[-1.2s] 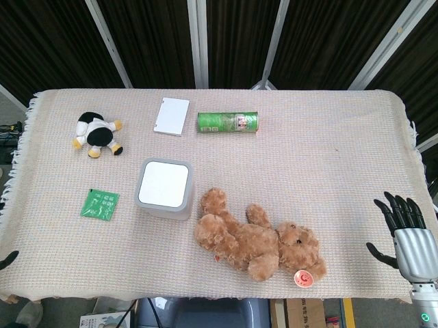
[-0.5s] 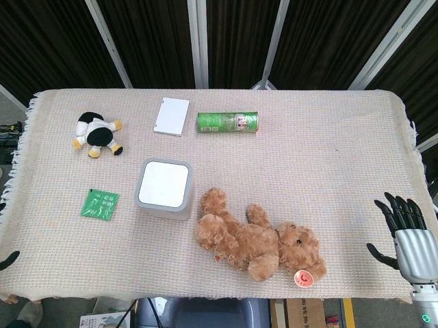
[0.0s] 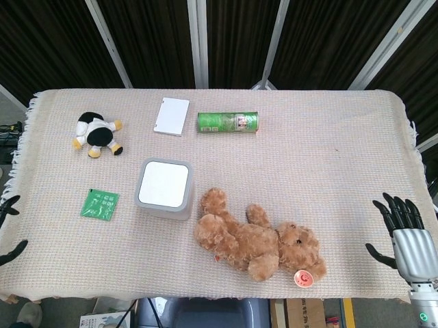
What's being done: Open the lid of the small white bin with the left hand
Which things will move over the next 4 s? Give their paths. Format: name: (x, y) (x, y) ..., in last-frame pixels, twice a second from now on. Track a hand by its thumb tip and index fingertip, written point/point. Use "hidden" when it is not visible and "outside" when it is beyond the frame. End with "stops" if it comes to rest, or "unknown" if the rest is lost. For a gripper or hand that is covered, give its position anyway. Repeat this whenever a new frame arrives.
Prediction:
left robot hand: (26, 241)/(19, 197) (75, 213)/(91, 189) (113, 209)/(133, 189) (135, 210)/(154, 192) (142, 213)/(160, 196) (145, 215)/(164, 194) (112, 224)/(125, 191) (52, 239)/(48, 194) (31, 249)/(18, 202)

